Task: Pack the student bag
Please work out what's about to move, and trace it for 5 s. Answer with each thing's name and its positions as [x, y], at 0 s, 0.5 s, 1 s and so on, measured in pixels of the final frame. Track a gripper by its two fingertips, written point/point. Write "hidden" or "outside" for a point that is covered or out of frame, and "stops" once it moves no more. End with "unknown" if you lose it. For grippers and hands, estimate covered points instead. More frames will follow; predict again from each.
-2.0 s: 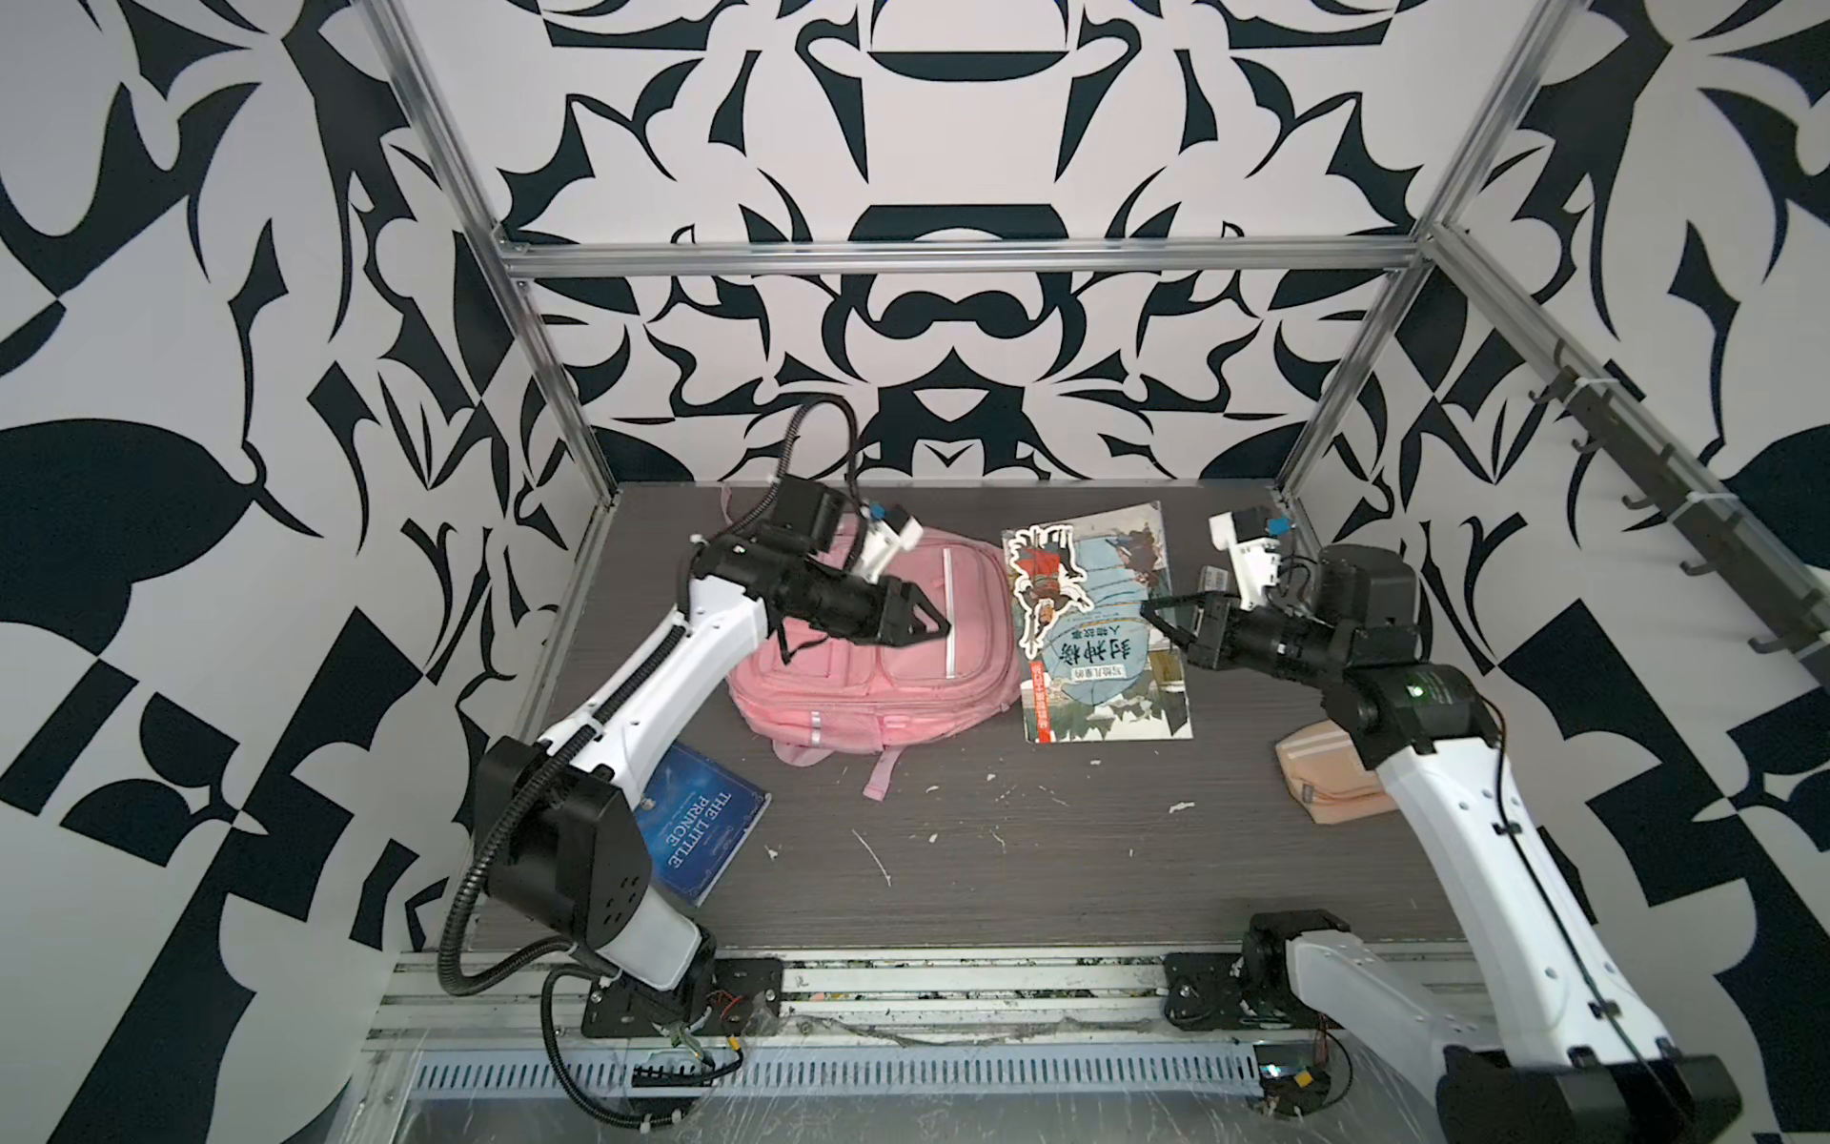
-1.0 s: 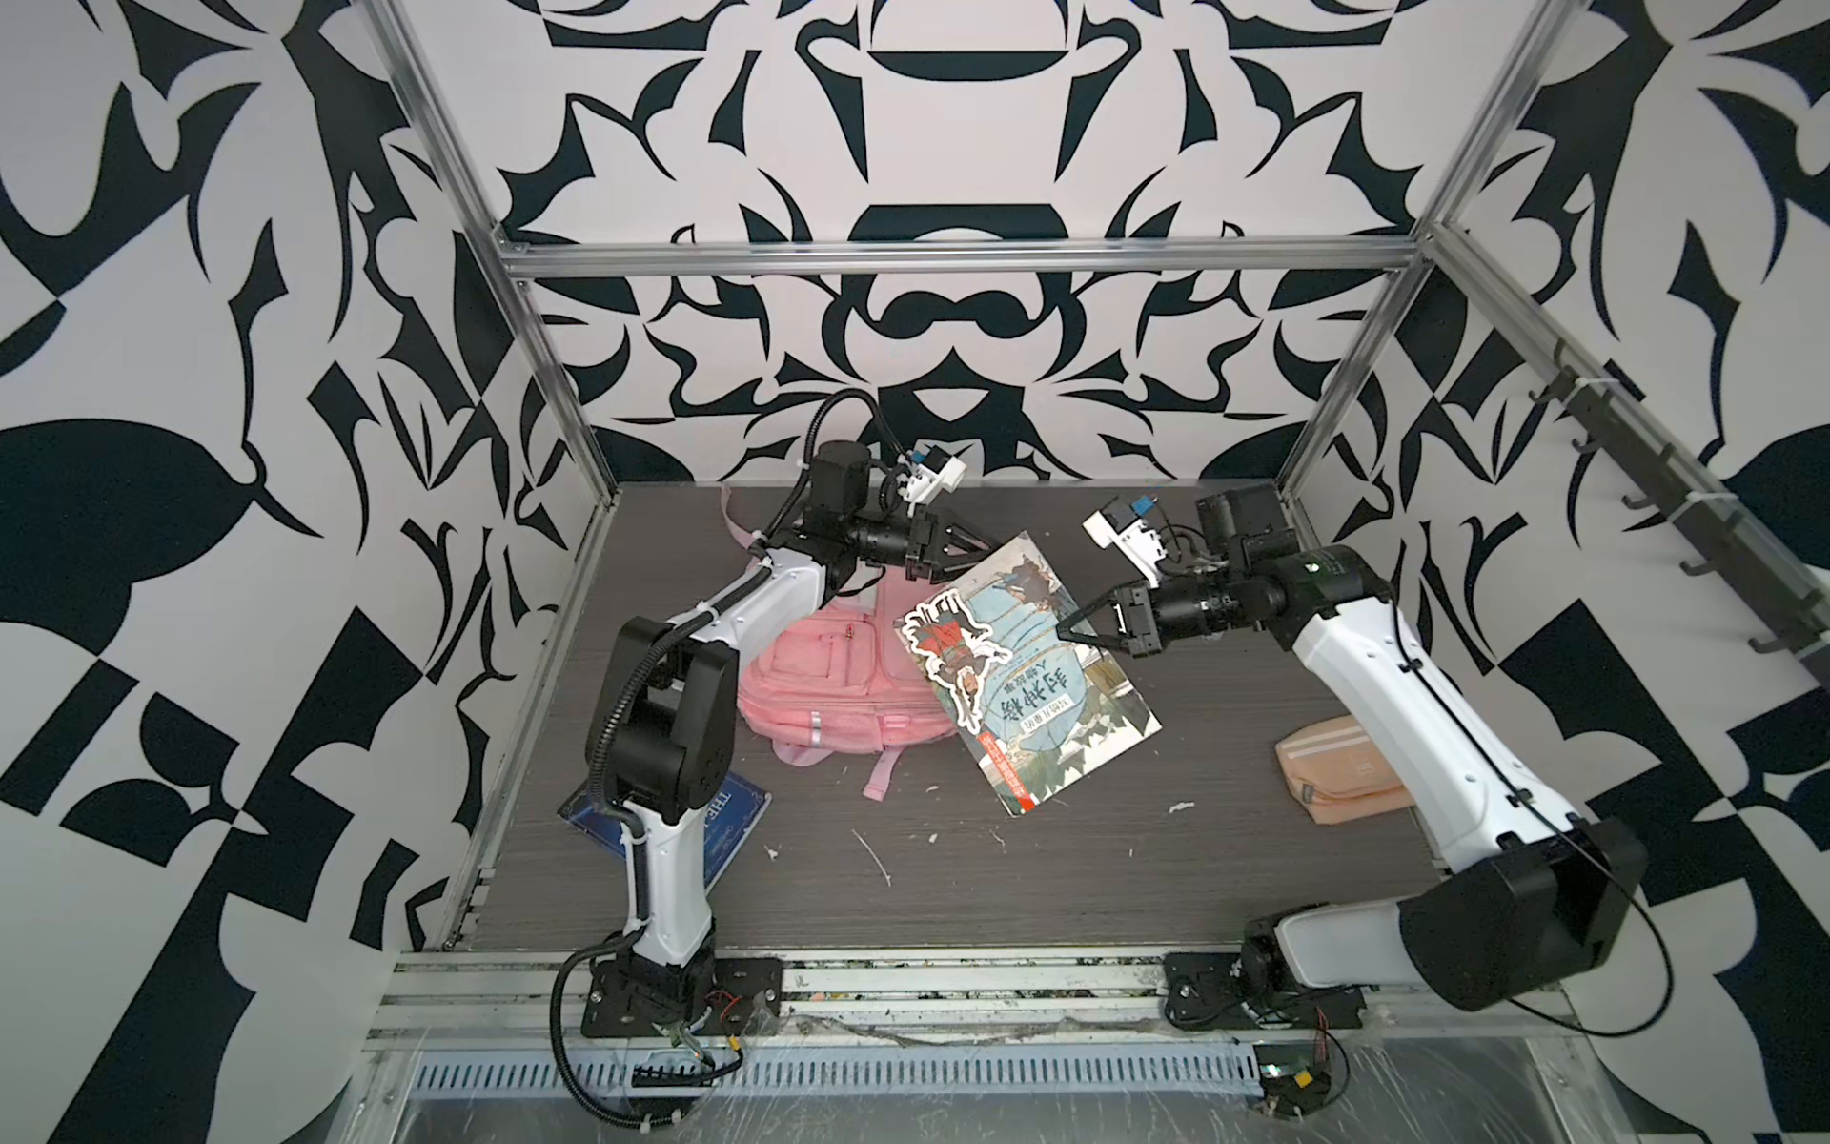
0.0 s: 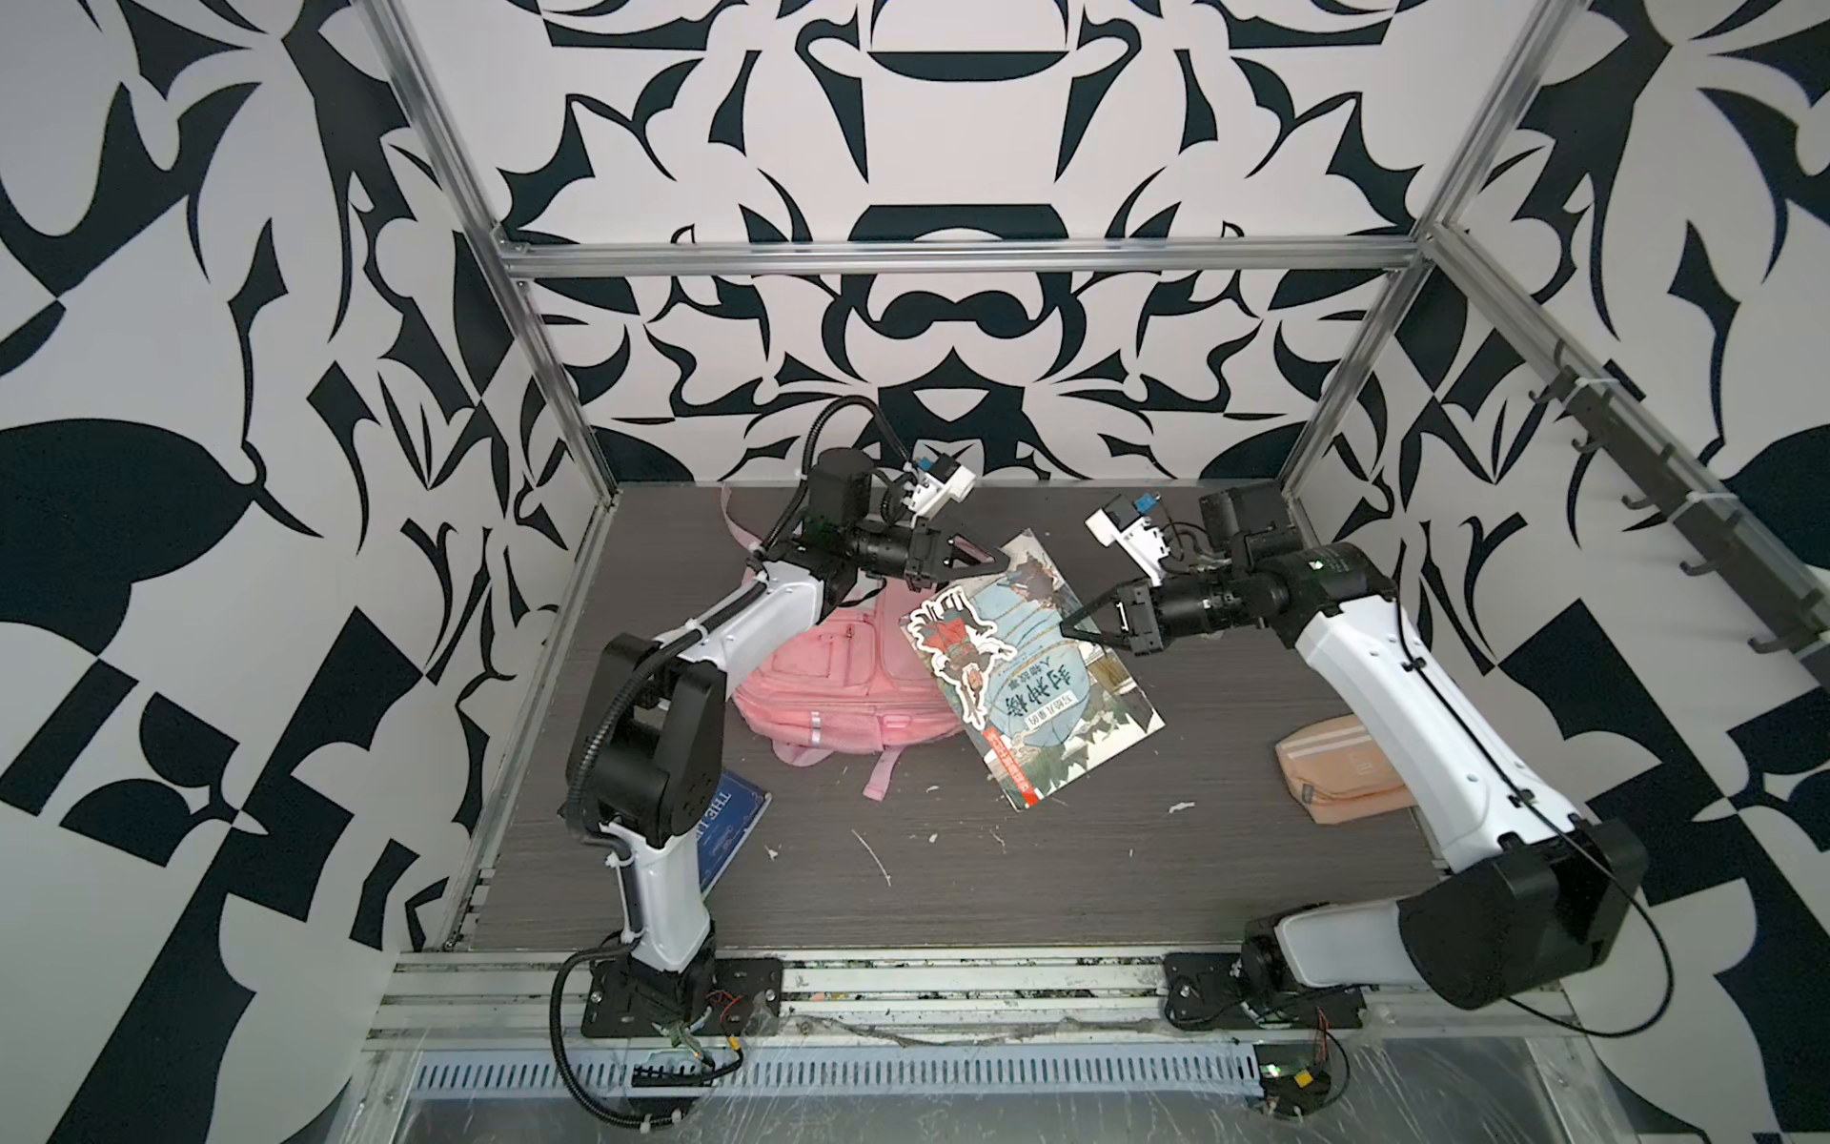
illustrated picture book: [1029, 672] [1035, 661] [1009, 606] [1005, 566] [1010, 547] [1037, 549] [1101, 544] [1156, 577] [1201, 603] stops
robot's left gripper: [1003, 582]/[1009, 566] [1012, 589]/[1012, 588] [974, 555]/[974, 554] [958, 489]/[958, 487] [962, 488]/[963, 486] [968, 492]/[969, 490] [921, 500]/[971, 470] [991, 627]/[1047, 629] [963, 607]/[1014, 616] [954, 595]/[1000, 599] [980, 621]/[983, 621]
robot's right gripper: [1062, 627]/[1063, 627] [1060, 616]/[1061, 615] [1105, 577]/[1134, 569] [1091, 597]/[1116, 613] [1043, 562]/[1053, 573] [1070, 570]/[1070, 570] [1178, 561]/[1179, 562] [1218, 594]/[1220, 595] [1231, 614]/[1233, 615] stops

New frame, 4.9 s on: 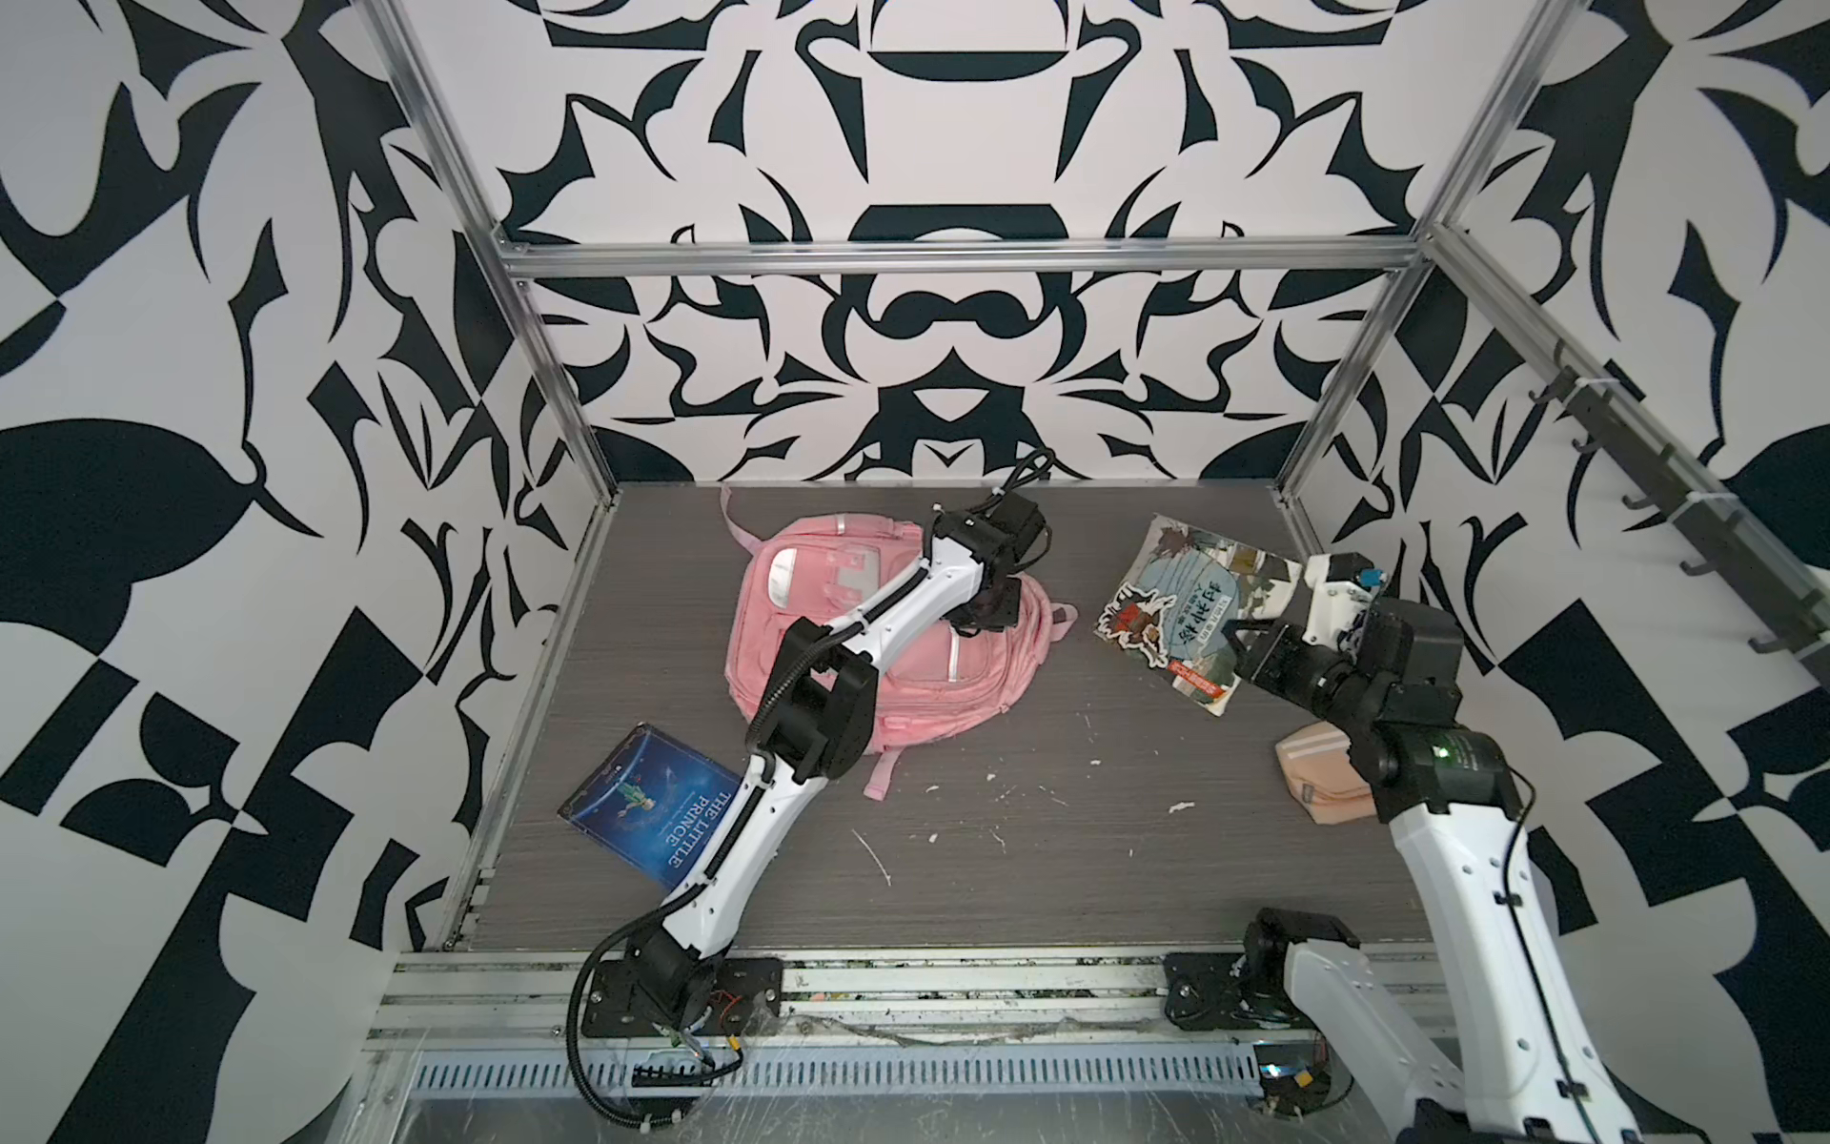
illustrated picture book: [1195, 612] [1184, 607] [1135, 581] [1053, 611] [999, 635] [965, 633] hidden hidden hidden hidden hidden
pink backpack: [881, 638] [888, 633] [897, 626] [920, 625] [941, 621] [938, 628] [925, 627] [904, 619] [886, 615] stops
robot's left gripper: [973, 620]/[989, 622] [968, 594]/[971, 594] [926, 551]/[928, 551] [924, 534]/[925, 532] [931, 524]/[932, 523] [939, 535]/[940, 534] [941, 543]/[942, 542] [931, 546]/[933, 545] [953, 592]/[973, 589] [813, 645]/[880, 624] [647, 771]/[702, 706]
robot's right gripper: [1228, 625]/[1230, 626] [1222, 613]/[1224, 614] [1181, 578]/[1182, 579] [1087, 609]/[1088, 610] [1028, 640]/[1028, 641] [997, 629]/[999, 630] [975, 625]/[999, 640] [1032, 593]/[1062, 613] [1155, 601]/[1190, 627] [1099, 558]/[1137, 572] [864, 616]/[908, 610]

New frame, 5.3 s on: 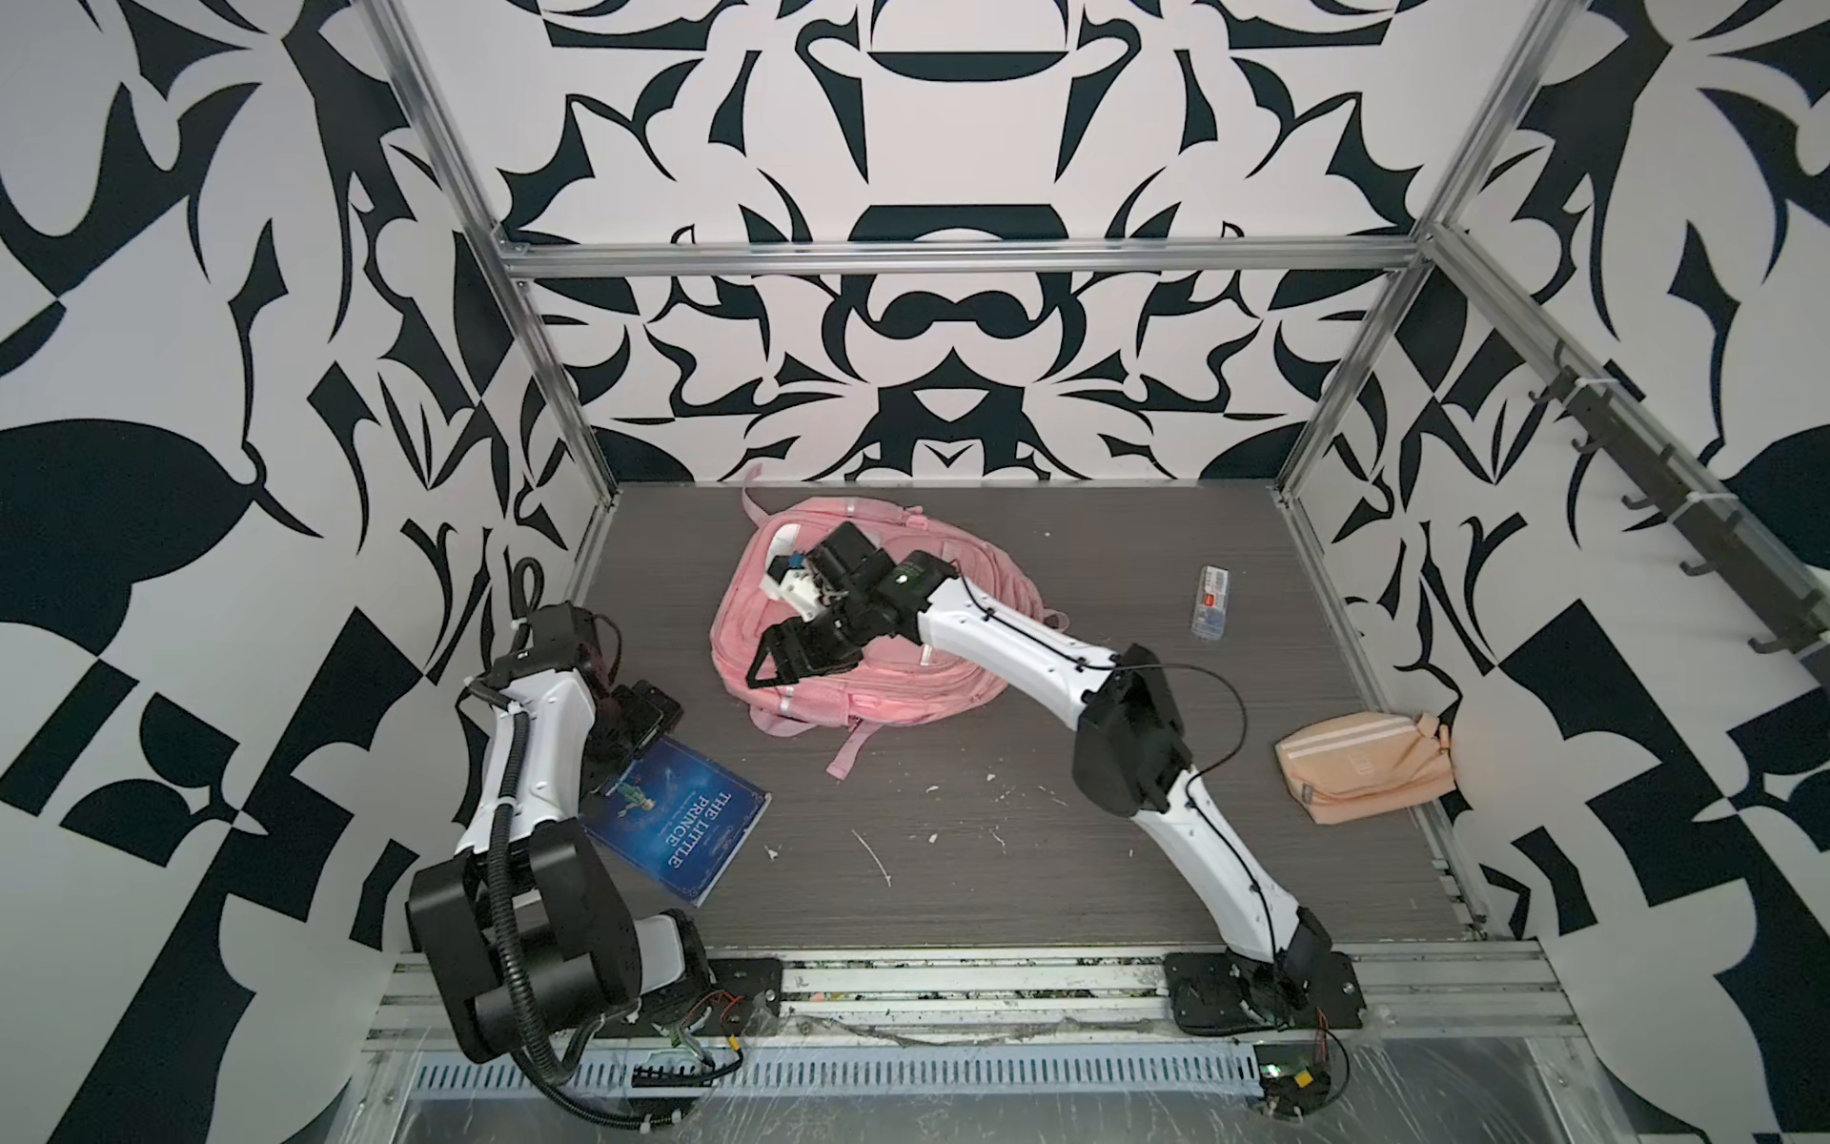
blue Little Prince book: [663, 809] [672, 802] [681, 794] [701, 768] [738, 715] [818, 598] [968, 619] [993, 666] [1006, 686] stops
robot's left gripper: [609, 799]/[667, 733] [633, 860]/[686, 793] [639, 863]/[686, 794] [682, 797]/[708, 729] [704, 778]/[726, 714] [734, 652]/[775, 609] [840, 511]/[878, 495] [945, 576]/[969, 550] [955, 596]/[973, 575] [976, 616]/[993, 598] [980, 613]/[982, 611]
robot's right gripper: [747, 680]/[788, 672] [722, 730]/[761, 724] [725, 755]/[759, 754] [732, 759]/[761, 759] [773, 732]/[777, 732] [857, 627]/[861, 628] [1012, 662]/[1014, 661] [1036, 716]/[1038, 715] [1052, 727]/[1054, 726] stops

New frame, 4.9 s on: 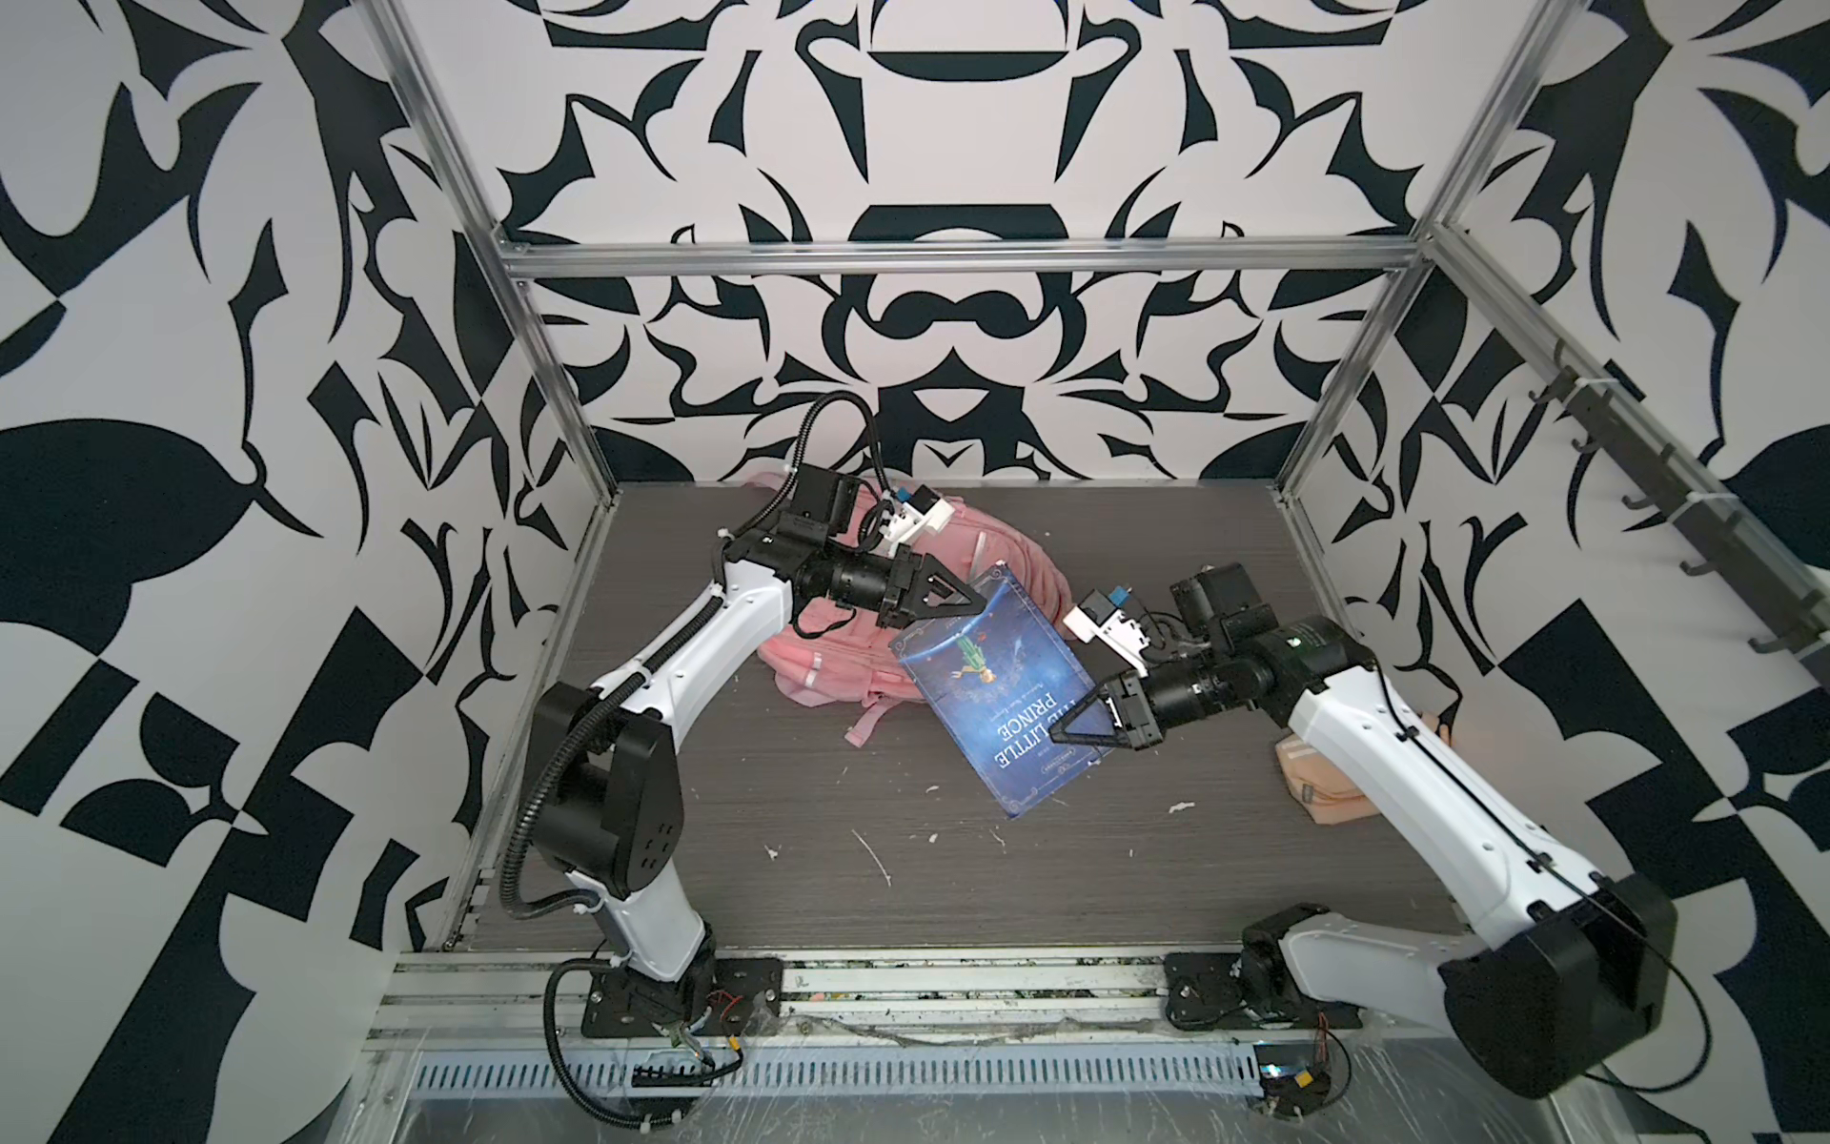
blue Little Prince book: [1004, 692] [998, 665] [981, 581] [1009, 560] [1065, 576] [1167, 589] [1212, 602] [1221, 623] [1212, 629] [1178, 618] [1116, 594]
robot's left gripper: [979, 617]/[985, 610] [967, 608]/[969, 605] [927, 524]/[928, 520] [951, 514]/[952, 510] [952, 552]/[971, 514] [953, 555]/[1007, 537] [992, 594]/[1035, 596] [989, 597]/[1008, 599] [993, 593]/[996, 593] [964, 536]/[966, 536] [979, 529]/[981, 527]
robot's right gripper: [1052, 730]/[1054, 729] [1060, 670]/[1073, 666] [1072, 624]/[1095, 638] [1070, 568]/[1074, 589] [1090, 590]/[1091, 592] [1227, 585]/[1231, 588] [1246, 601]/[1251, 604] [1250, 617]/[1255, 621] [1241, 625]/[1246, 628] [1211, 611]/[1216, 614] [1131, 599]/[1133, 603]

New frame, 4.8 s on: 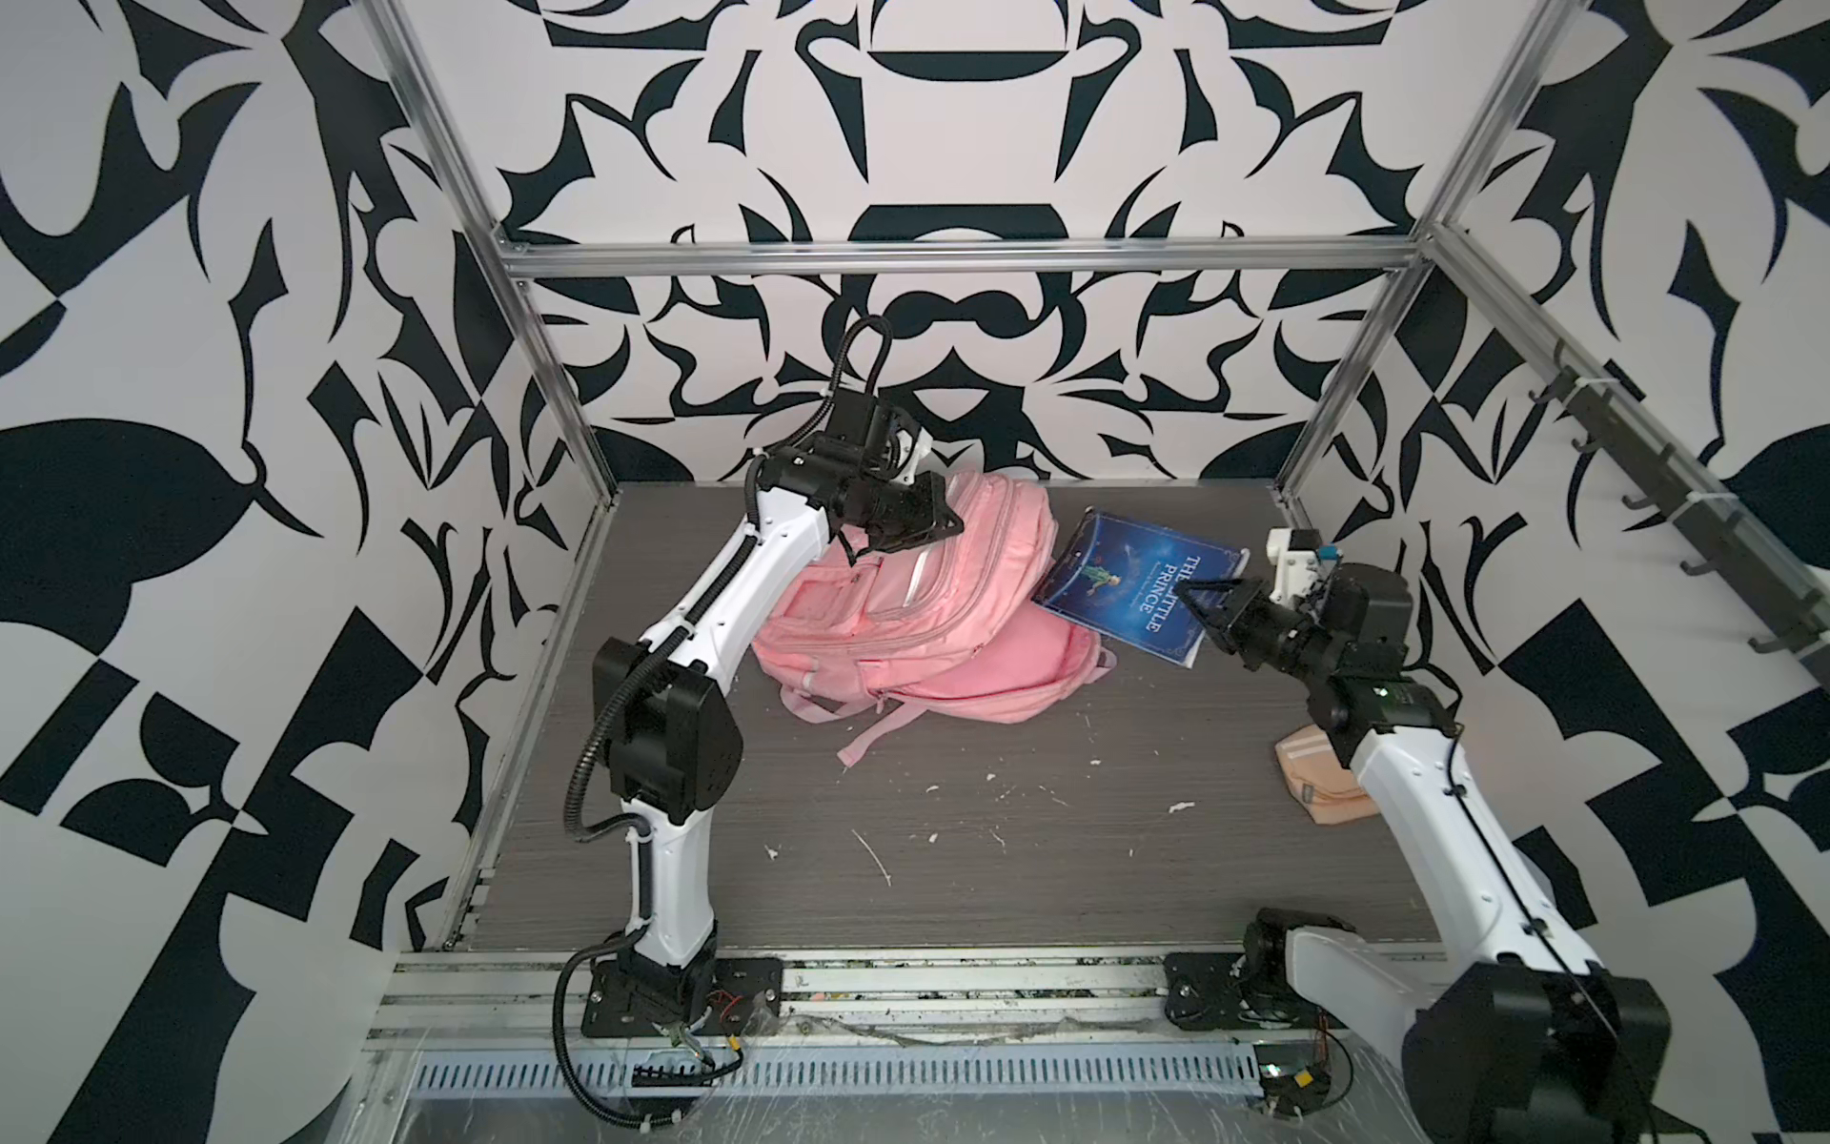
pink backpack: [924, 606] [964, 614] [976, 631] [975, 636] [968, 634] [958, 633] [942, 630] [922, 625] [916, 621] stops
blue Little Prince book: [1141, 586] [1066, 610] hidden hidden hidden hidden hidden hidden hidden hidden hidden
robot's left gripper: [962, 529]/[964, 528] [995, 528]/[997, 527] [1006, 544]/[1009, 543] [1002, 550]/[1005, 549] [994, 554]/[996, 552] [971, 549]/[973, 548] [972, 550]/[974, 548] [978, 579]/[1003, 565] [819, 648]/[872, 607] [810, 767]/[855, 713] [838, 709]/[850, 690]
robot's right gripper: [1175, 586]/[1178, 589] [1092, 607]/[1094, 610] [1020, 593]/[1022, 597] [990, 609]/[993, 613] [996, 602]/[1024, 622] [1043, 611]/[1079, 630] [1097, 651]/[1142, 658] [1095, 664]/[1141, 668] [1017, 689]/[1065, 679] [981, 691]/[1028, 681] [984, 683]/[1032, 674]

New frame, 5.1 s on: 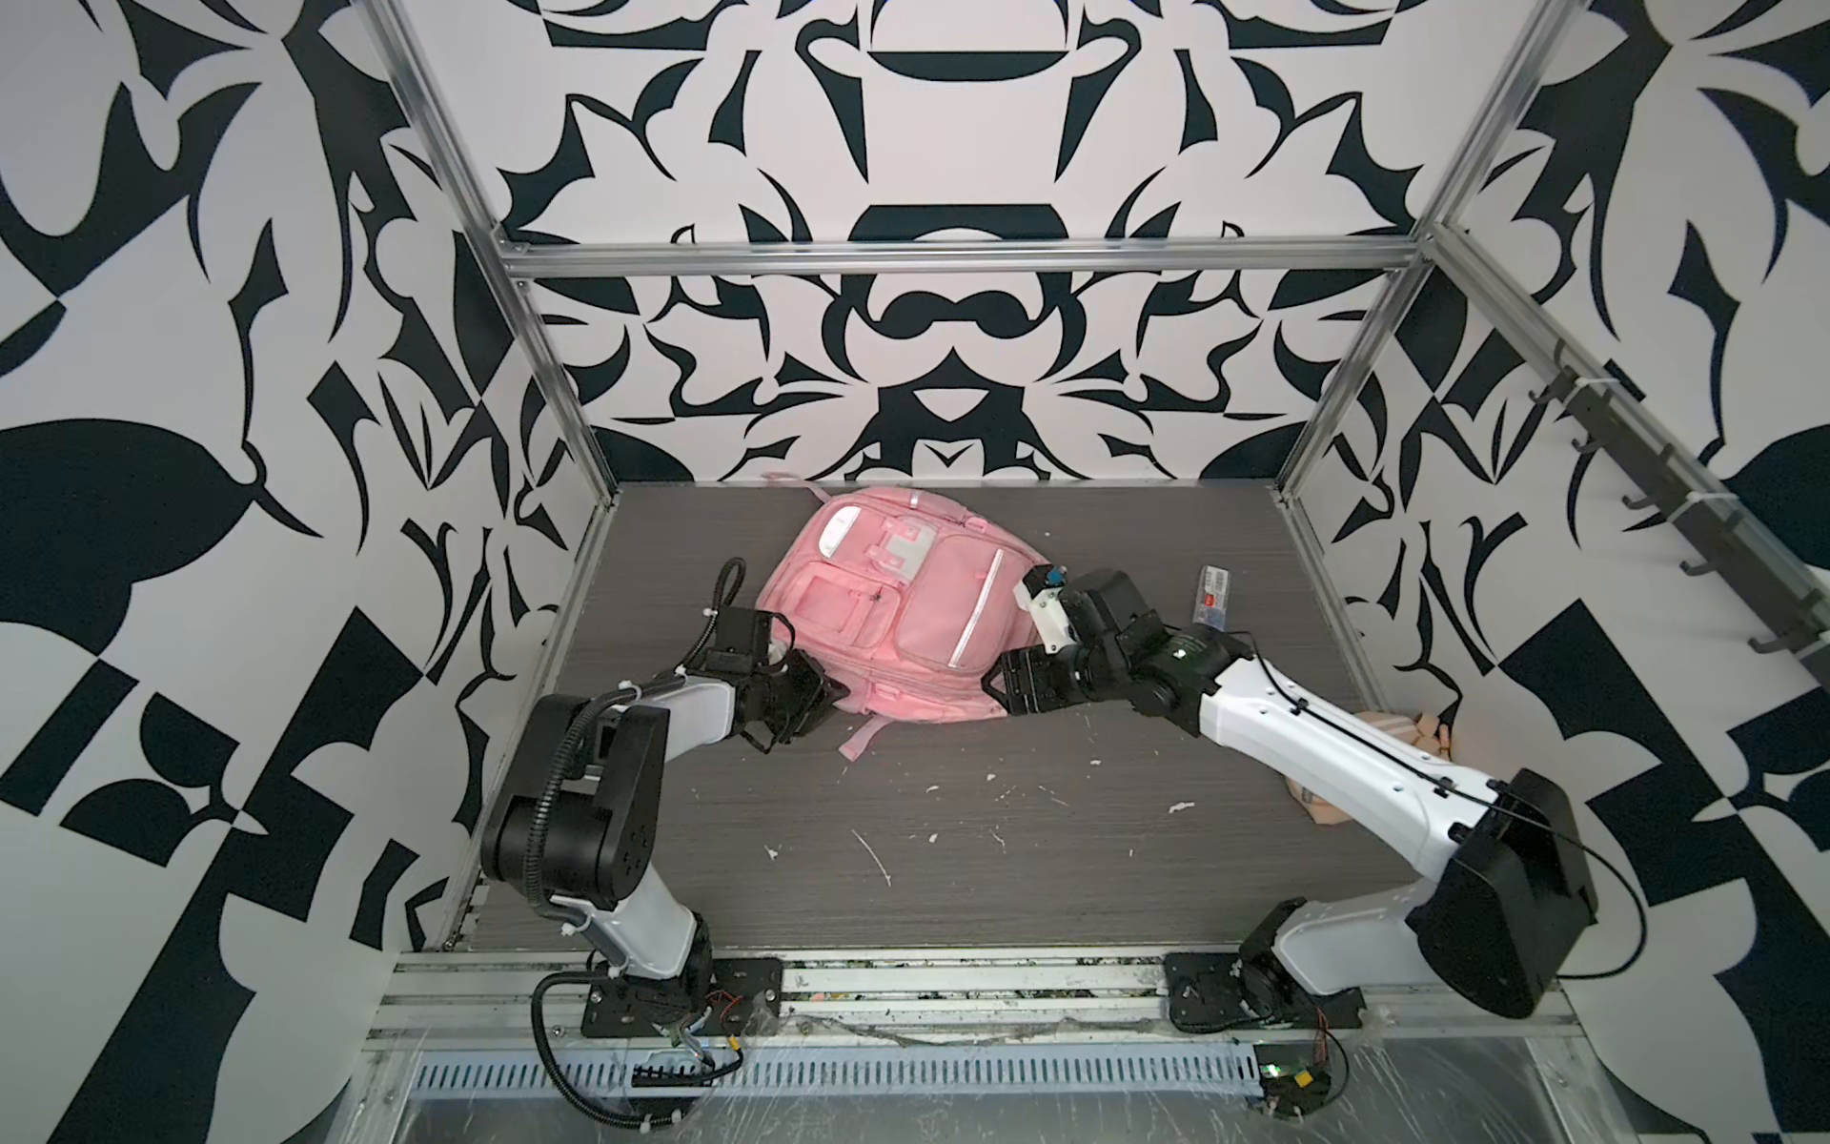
pink backpack: [912, 609] [924, 597] [969, 582] [991, 583] [995, 581] [995, 581] [995, 581] [984, 585] [957, 593] [932, 603] [916, 613]
robot's left gripper: [842, 703]/[849, 692] [860, 673]/[861, 672] [926, 597]/[927, 596] [946, 612]/[947, 610] [951, 602]/[952, 601] [954, 596]/[955, 594] [956, 596]/[957, 594] [924, 597]/[925, 595] [870, 599]/[871, 598] [832, 613]/[872, 576] [850, 763]/[900, 715]
robot's right gripper: [984, 683]/[1031, 674] [980, 691]/[1026, 681] [969, 697]/[1014, 688] [972, 655]/[1018, 652] [967, 643]/[996, 642] [970, 627]/[984, 626] [978, 621]/[980, 620] [1022, 656]/[1025, 655] [1055, 689]/[1058, 688] [1027, 704]/[1030, 702] [958, 734]/[960, 733]

